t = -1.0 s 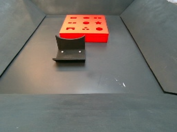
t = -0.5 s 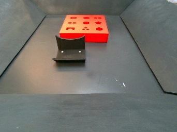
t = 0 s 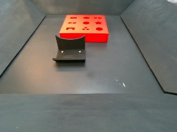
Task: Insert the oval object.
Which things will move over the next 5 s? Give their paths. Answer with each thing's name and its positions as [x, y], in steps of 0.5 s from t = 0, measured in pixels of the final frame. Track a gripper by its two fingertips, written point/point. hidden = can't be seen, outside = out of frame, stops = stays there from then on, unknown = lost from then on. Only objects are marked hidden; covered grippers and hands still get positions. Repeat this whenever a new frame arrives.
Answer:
yellow oval peg: hidden [88, 1] [89, 3] [89, 6] [87, 7] [86, 8] [86, 9] [86, 9] stops
robot gripper: outside outside outside outside [87, 2]/[87, 1] [86, 4]/[87, 2] [85, 5]/[87, 4] [85, 6]/[86, 5] [85, 6]/[86, 5] [86, 7]/[86, 6] [86, 8]/[87, 6]

